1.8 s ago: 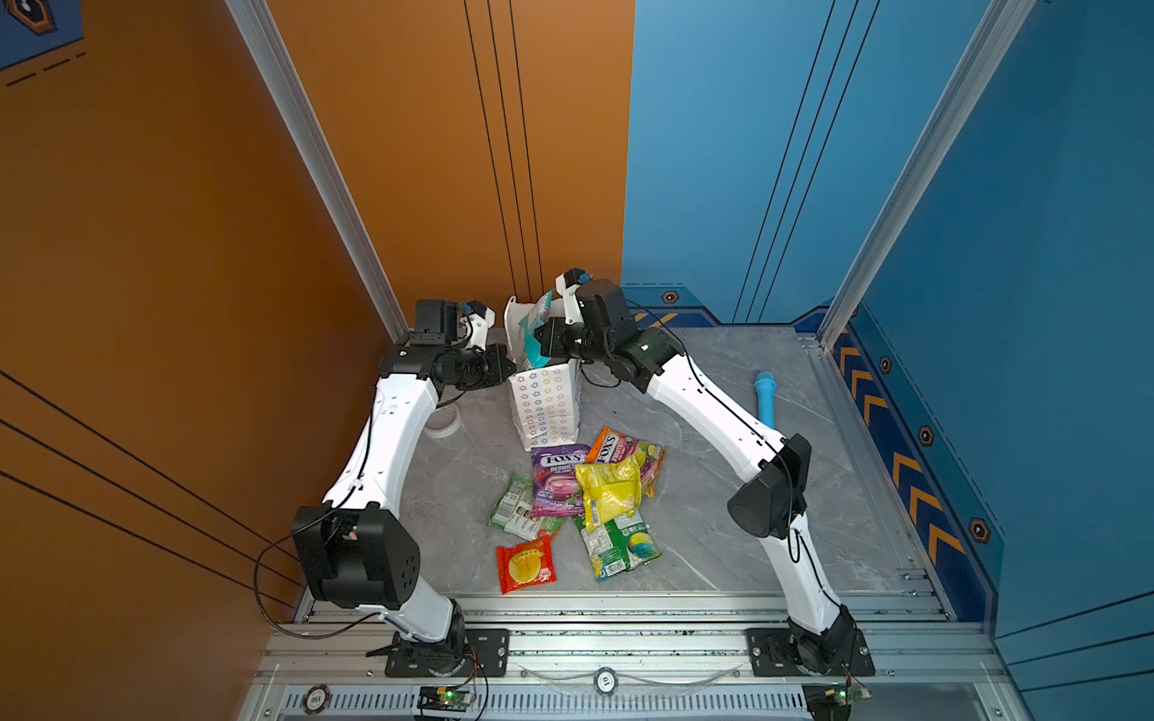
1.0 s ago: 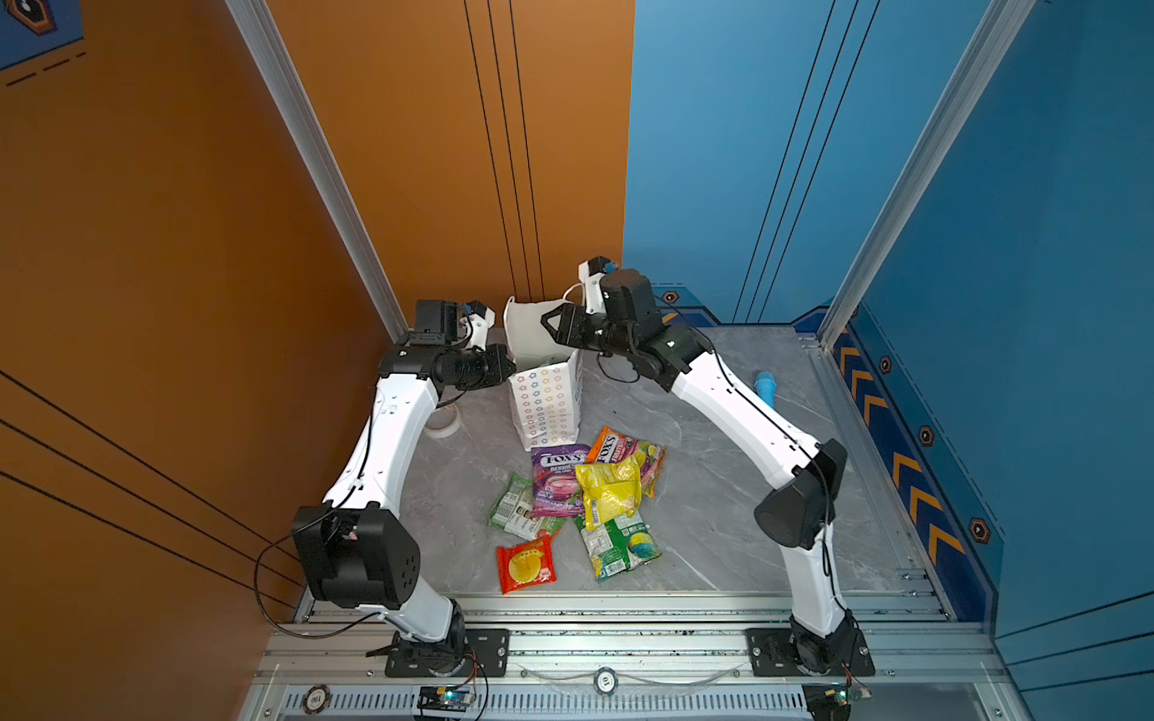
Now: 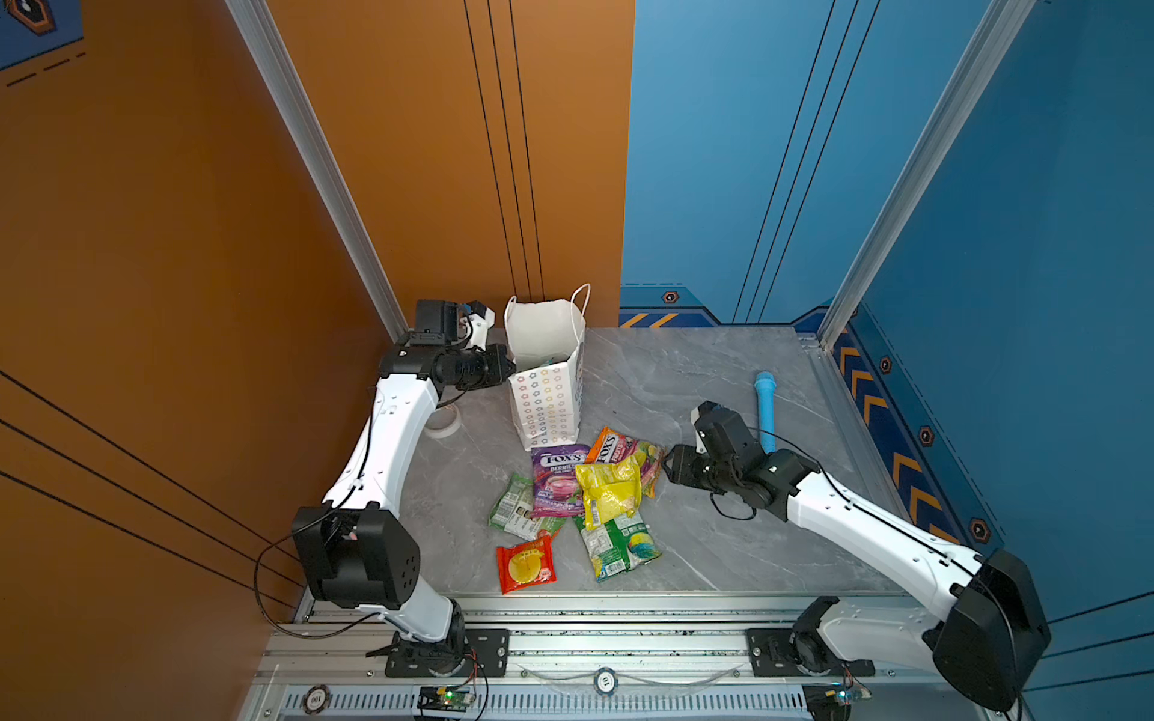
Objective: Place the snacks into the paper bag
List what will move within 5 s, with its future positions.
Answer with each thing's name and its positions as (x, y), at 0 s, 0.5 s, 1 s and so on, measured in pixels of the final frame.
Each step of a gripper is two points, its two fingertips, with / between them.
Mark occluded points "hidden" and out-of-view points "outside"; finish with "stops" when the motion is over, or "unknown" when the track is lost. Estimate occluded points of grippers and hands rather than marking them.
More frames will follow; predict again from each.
orange candy packet: (626, 460) (626, 460) (626, 460) (626, 459) (626, 458) (646, 440) (660, 429) (646, 395) (603, 380) (562, 354) (546, 332)
robot's right gripper: (662, 464)/(683, 468) (663, 472)/(681, 481) (654, 470)/(670, 480) (648, 468)/(661, 477) (653, 467)/(655, 469) (666, 435)/(667, 436) (672, 416)/(673, 417) (655, 386)/(656, 386) (609, 368)/(611, 368) (565, 338)/(566, 337) (545, 319)/(546, 319)

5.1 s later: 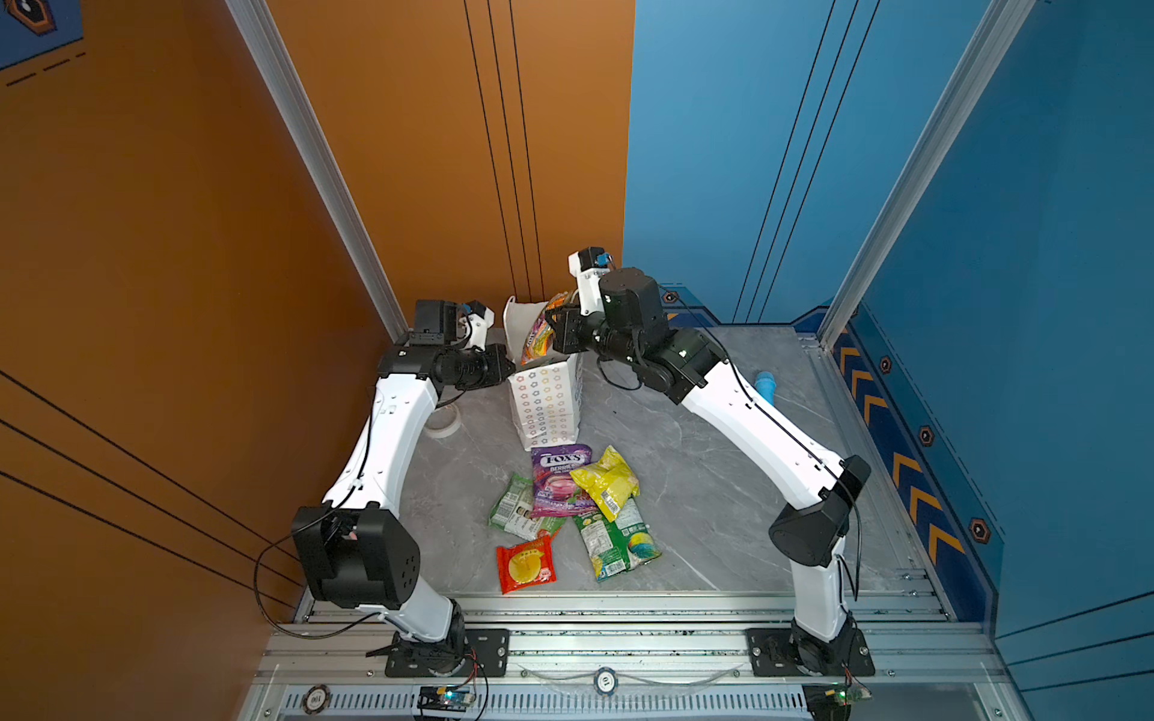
yellow chip bag: (606, 481) (606, 481) (606, 481) (606, 481) (606, 481) (606, 481) (606, 481) (606, 481) (605, 481) (607, 475) (617, 452)
robot's right gripper: (547, 314)/(548, 314) (551, 297)/(552, 297) (544, 311)/(546, 311) (539, 309)/(540, 309) (543, 299)/(544, 299) (534, 298)/(549, 304) (546, 294)/(566, 299) (601, 391)/(624, 391) (611, 456)/(634, 455) (609, 489)/(631, 489) (623, 473)/(644, 476)

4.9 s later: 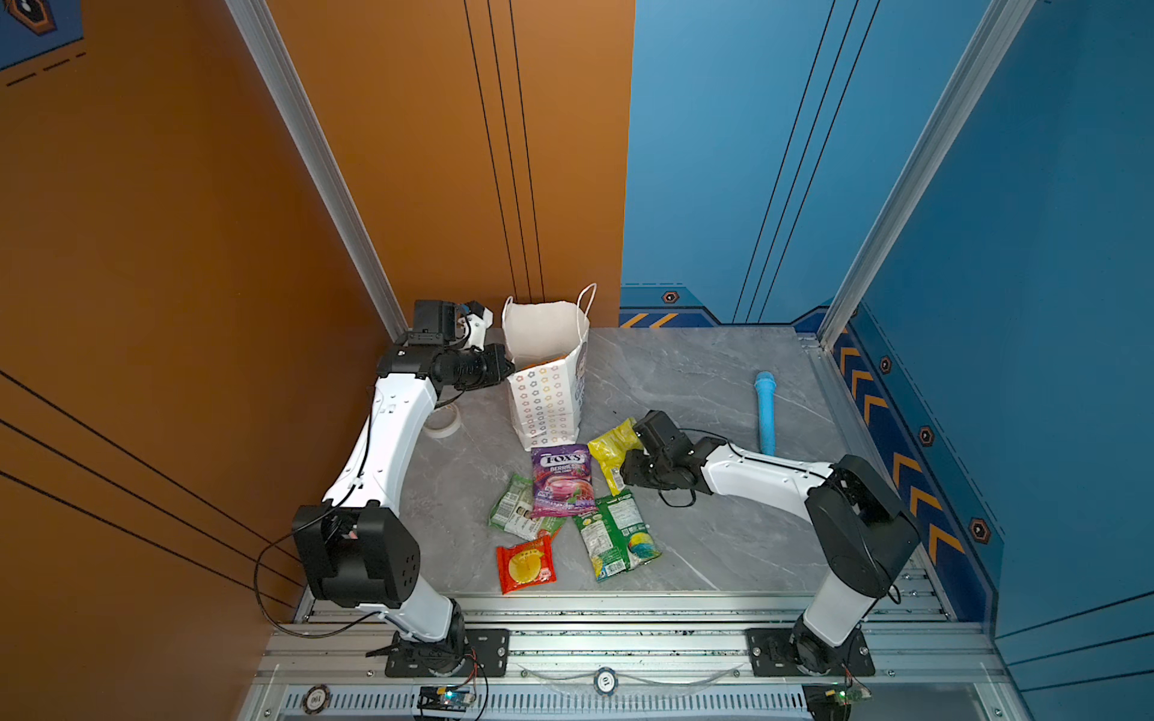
green and white snack packet: (617, 535) (617, 535) (617, 535) (613, 535) (607, 535) (628, 518) (656, 496) (662, 467) (657, 440) (609, 395) (567, 350)
robot's right gripper: (621, 472)/(642, 475) (637, 506)/(662, 509) (627, 529)/(654, 530) (623, 529)/(642, 530) (626, 529)/(629, 530) (654, 512)/(656, 513) (668, 490)/(669, 490) (670, 463)/(671, 464) (664, 438)/(665, 438) (619, 396)/(620, 396) (573, 346)/(574, 346)

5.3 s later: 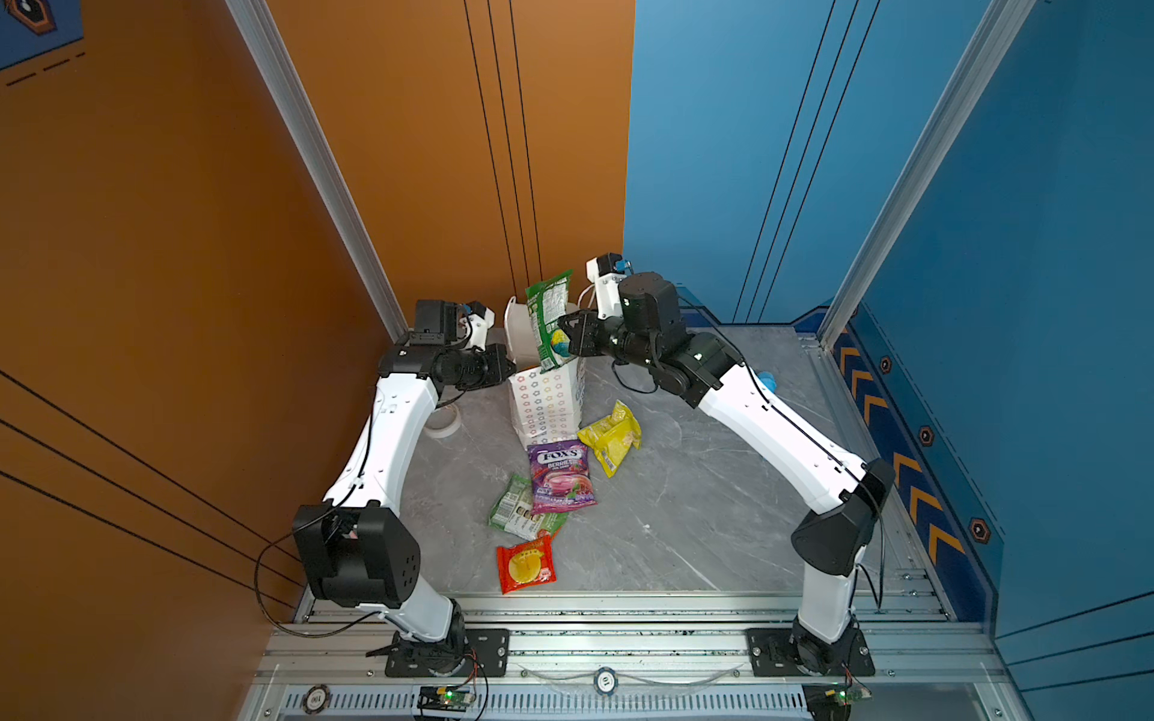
green and white snack packet: (552, 323) (543, 323) (535, 330) (531, 350) (528, 365) stops
robot's right gripper: (560, 321)/(562, 321) (552, 307)/(553, 307) (541, 323)/(542, 323) (533, 333)/(538, 335) (560, 303)/(581, 309) (598, 353)/(627, 355) (622, 414)/(660, 414) (601, 450)/(631, 452) (586, 478)/(608, 481) (572, 479)/(593, 483) (573, 481)/(584, 483)

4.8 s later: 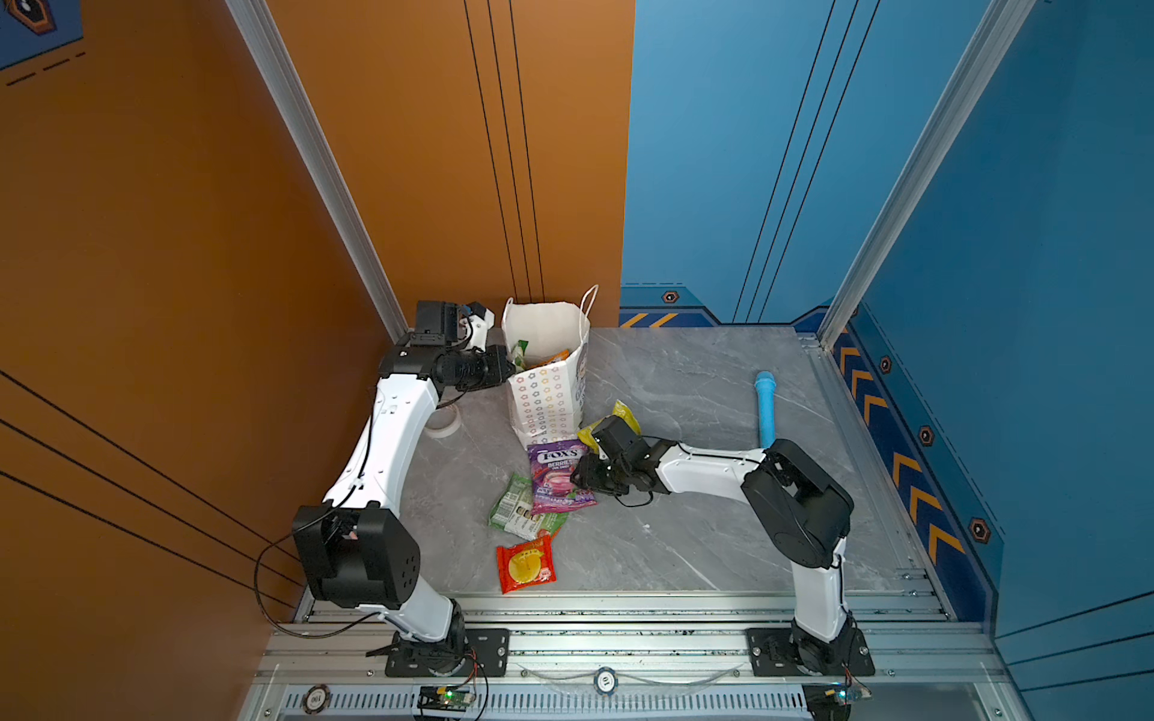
purple candy packet: (561, 476) (555, 472) (564, 467) (583, 453) (616, 431) (635, 395) (631, 361) (587, 335) (551, 317) (548, 307) (546, 322)
robot's right gripper: (572, 480)/(591, 484) (573, 478)/(575, 479) (578, 466)/(579, 466) (594, 454)/(595, 454) (625, 433)/(626, 433) (646, 400)/(647, 400) (639, 366)/(640, 367) (603, 344)/(604, 344) (561, 323)/(562, 323) (554, 307)/(555, 307) (551, 330)/(552, 330)

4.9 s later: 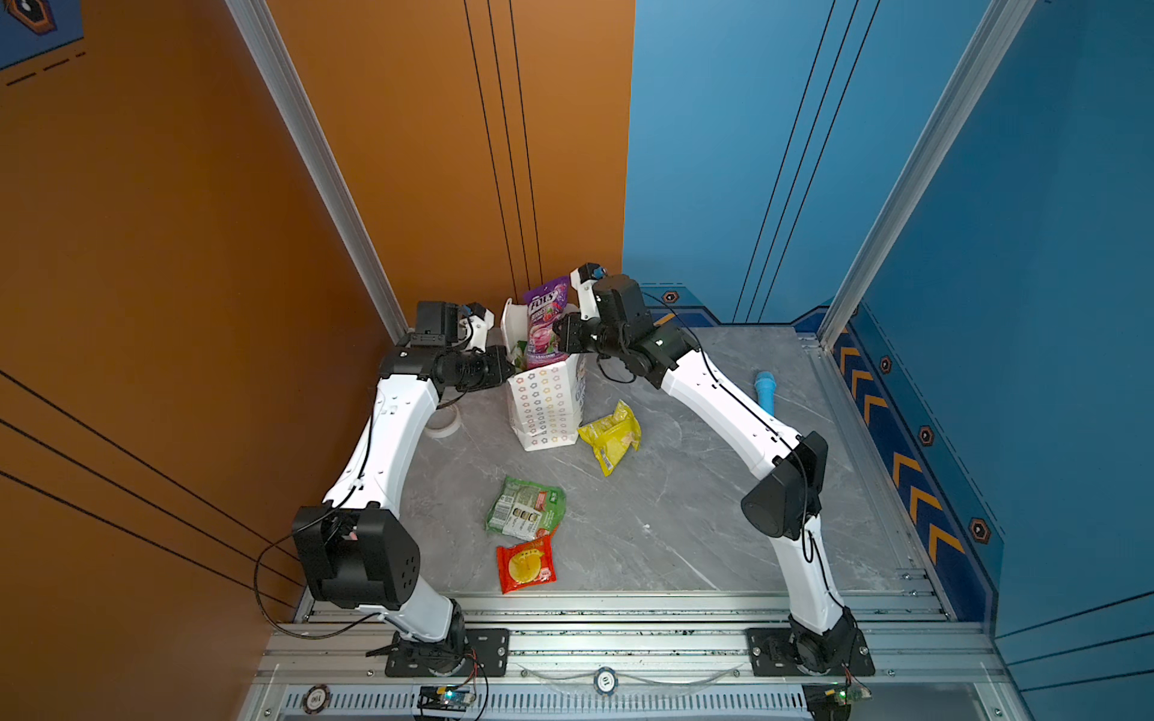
yellow chip bag: (611, 436) (611, 436) (611, 436) (611, 436) (611, 436) (611, 436) (611, 436) (610, 436) (608, 433) (606, 408) (600, 386)
purple candy packet: (548, 321) (535, 332) (535, 340) (541, 356) stops
robot's right gripper: (553, 327)/(555, 327) (535, 346)/(536, 346) (545, 345)/(546, 345) (546, 326)/(564, 331) (582, 324)/(602, 327) (650, 396)/(667, 400) (643, 419)/(658, 422) (633, 420)/(646, 423) (631, 420)/(632, 420) (626, 392)/(627, 392) (626, 374)/(627, 374)

